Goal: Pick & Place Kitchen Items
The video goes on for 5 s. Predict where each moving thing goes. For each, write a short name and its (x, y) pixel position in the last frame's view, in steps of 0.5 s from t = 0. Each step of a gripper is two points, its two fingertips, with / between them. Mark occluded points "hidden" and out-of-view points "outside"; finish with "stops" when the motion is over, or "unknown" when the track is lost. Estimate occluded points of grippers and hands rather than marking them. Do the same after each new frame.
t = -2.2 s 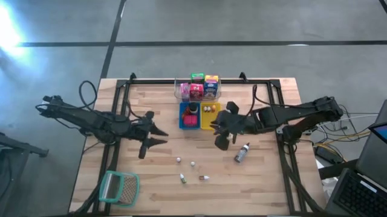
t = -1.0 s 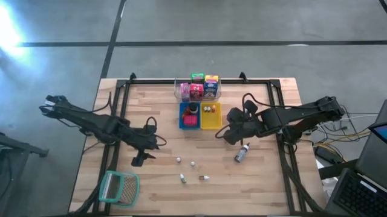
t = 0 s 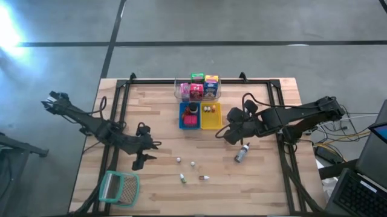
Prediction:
robot's left gripper: (158, 149)/(157, 158) (157, 152)/(155, 161) (155, 156)/(154, 163) (152, 160)/(150, 166) (167, 158)/(166, 165) (176, 158)/(174, 165) (176, 155)/(174, 162) (175, 156)/(174, 163) (173, 153)/(172, 161) (178, 155)/(177, 164) (180, 158)/(179, 166)

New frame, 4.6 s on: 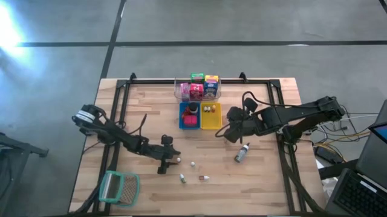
small white-capped bottle: (178, 160) (178, 160) (178, 161) (181, 154) (181, 146) (182, 141) (183, 139) (184, 138) hidden hidden hidden
robot's left gripper: (179, 156)/(178, 165) (180, 159)/(179, 166) (181, 161)/(180, 164) (184, 152)/(184, 156) (183, 144)/(183, 148) (186, 139)/(186, 143) (188, 137)/(188, 141) (189, 135)/(189, 140) (189, 135)/(189, 139) (187, 133)/(187, 140) (175, 125)/(176, 134)
robot's right gripper: (228, 117)/(229, 115) (228, 115)/(230, 112) (226, 115)/(227, 113) (202, 136)/(202, 134) (188, 144)/(189, 139) (185, 145)/(185, 140) (183, 141)/(184, 137) (183, 140)/(184, 135) (183, 137)/(184, 135) (190, 132)/(190, 131) (202, 122)/(203, 121)

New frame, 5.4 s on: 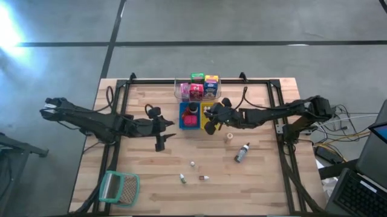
robot's right gripper: (204, 113)/(205, 111) (205, 110)/(206, 109) (205, 109)/(206, 108) (204, 110)/(205, 109) (204, 110)/(205, 109) (204, 110)/(205, 110) (204, 110)/(205, 109) (204, 111)/(205, 110) (202, 111)/(205, 110) (201, 108)/(205, 105) (207, 128)/(208, 125)

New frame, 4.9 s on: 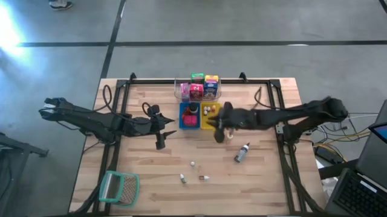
robot's left gripper: (174, 120)/(176, 130) (174, 136)/(173, 146) (176, 154)/(174, 164) (180, 159)/(179, 168) (185, 157)/(184, 166) (185, 158)/(183, 167) (185, 158)/(183, 167) (185, 158)/(183, 167) (185, 159)/(183, 168) (185, 159)/(183, 168) (193, 162)/(191, 171)
robot's right gripper: (206, 121)/(207, 118) (211, 144)/(211, 140) (210, 136)/(210, 133) (209, 130)/(211, 126) (210, 127)/(211, 125) (210, 126)/(211, 123) (210, 124)/(211, 122) (210, 125)/(212, 121) (210, 122)/(213, 117) stops

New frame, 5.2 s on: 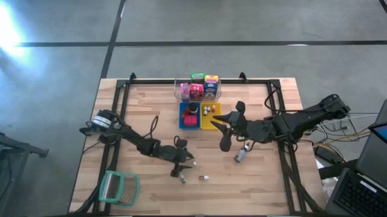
robot's left gripper: (194, 159)/(192, 168) (198, 161)/(196, 170) (196, 163)/(195, 170) (195, 163)/(193, 170) (194, 164)/(192, 170) (194, 164)/(193, 169) (195, 163)/(194, 169) (196, 159)/(195, 165) (196, 158)/(196, 164) (197, 158)/(196, 163) (198, 157)/(198, 161)
robot's right gripper: (211, 121)/(213, 117) (211, 122)/(213, 117) (212, 122)/(214, 118) (212, 122)/(214, 118) (212, 123)/(215, 117) (214, 124)/(216, 120) (217, 138)/(218, 135) (209, 151)/(211, 148) (209, 151)/(211, 147) (207, 152)/(209, 148) (201, 162)/(203, 159)

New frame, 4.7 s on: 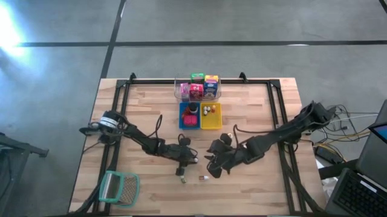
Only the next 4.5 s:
small white-capped bottle: (195, 160) (198, 158) (200, 158) (200, 158) (204, 156) (208, 153) (208, 133) (211, 123) (212, 119) (213, 116)
robot's left gripper: (197, 158)/(197, 162) (200, 156)/(200, 160) (204, 157)/(204, 162) (205, 156)/(204, 161) (205, 156)/(204, 160) (198, 149)/(198, 157) (182, 133)/(183, 142) (174, 127)/(175, 136) stops
robot's right gripper: (205, 156)/(207, 151) (199, 163)/(201, 159) (199, 163)/(201, 157) (201, 161)/(202, 157) (201, 159)/(202, 158) (204, 156)/(205, 154) (206, 133)/(207, 131) (207, 122)/(208, 121) (210, 118)/(212, 117) (211, 115)/(212, 114)

